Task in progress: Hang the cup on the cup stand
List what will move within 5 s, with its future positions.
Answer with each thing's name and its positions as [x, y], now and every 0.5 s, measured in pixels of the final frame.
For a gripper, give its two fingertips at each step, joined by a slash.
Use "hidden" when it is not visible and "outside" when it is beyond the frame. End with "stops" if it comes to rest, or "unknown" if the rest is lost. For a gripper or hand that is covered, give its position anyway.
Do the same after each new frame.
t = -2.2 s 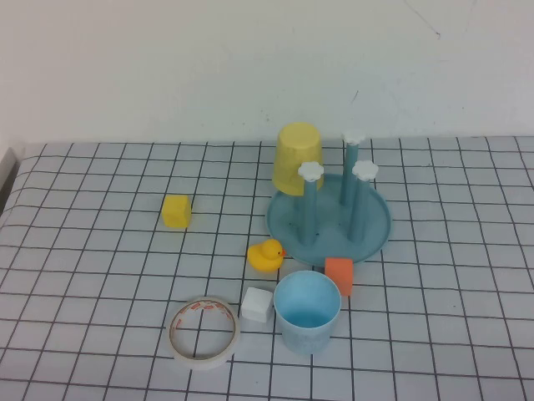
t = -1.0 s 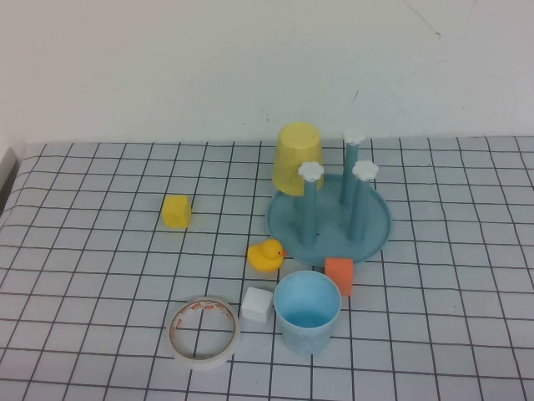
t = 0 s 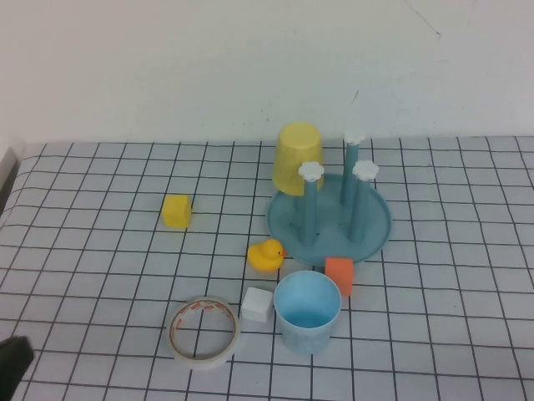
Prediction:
light blue cup: [307, 311] [307, 311] [307, 311] [307, 311] [307, 311] [308, 312] [303, 245] [281, 211] [280, 171] [284, 125] [288, 109]
robot's left gripper: [19, 349]/[19, 349] [132, 262]/[132, 262] [205, 240]/[206, 240] [246, 263]/[276, 287] [265, 275]/[298, 294] [290, 301]/[294, 303] [293, 240]/[294, 241] [255, 185]/[256, 186] [250, 72]/[252, 73] [249, 61]/[250, 62] [254, 70]/[255, 71]
robot's right gripper: outside outside outside outside outside outside outside outside [510, 313]/[509, 314] [430, 164]/[429, 206] [348, 56]/[356, 116]

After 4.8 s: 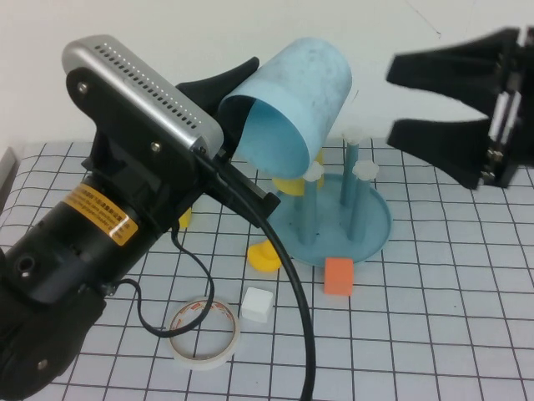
light blue cup: [288, 109] [288, 110] [287, 109] [289, 100] [320, 74] [355, 70] [366, 114] [361, 101] [350, 111] [353, 160] [349, 162]
robot's left gripper: [253, 69]/[255, 70] [255, 71]/[256, 72] [255, 72]/[256, 73] [247, 71]/[265, 85] [211, 85]/[254, 117] [142, 231]/[144, 233] [96, 304]/[96, 304] [92, 301]/[92, 301] [84, 296]/[84, 296] [83, 297]/[83, 298] [45, 358]/[46, 358]
robot's right gripper: [387, 72]/[388, 130] [297, 48]/[311, 107] [273, 47]/[290, 104] [273, 50]/[289, 103] outside/[332, 16] [339, 17]/outside [336, 106]/[372, 77] [330, 87]/[366, 59] [322, 102]/[357, 80] [334, 97]/[379, 79] outside

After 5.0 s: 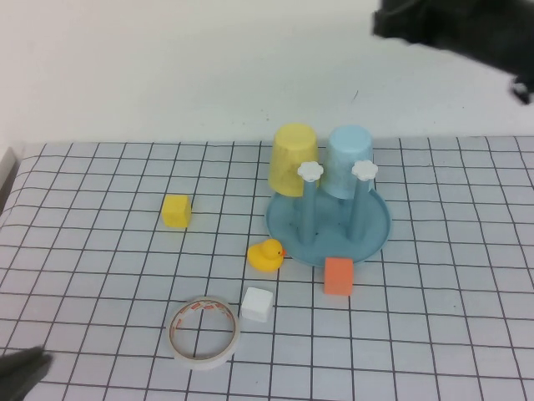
robot's left gripper: [45, 358]/[46, 358] outside outside outside outside outside outside outside outside outside outside
robot's right gripper: outside [475, 37]/[476, 37] outside outside outside outside outside outside outside stops

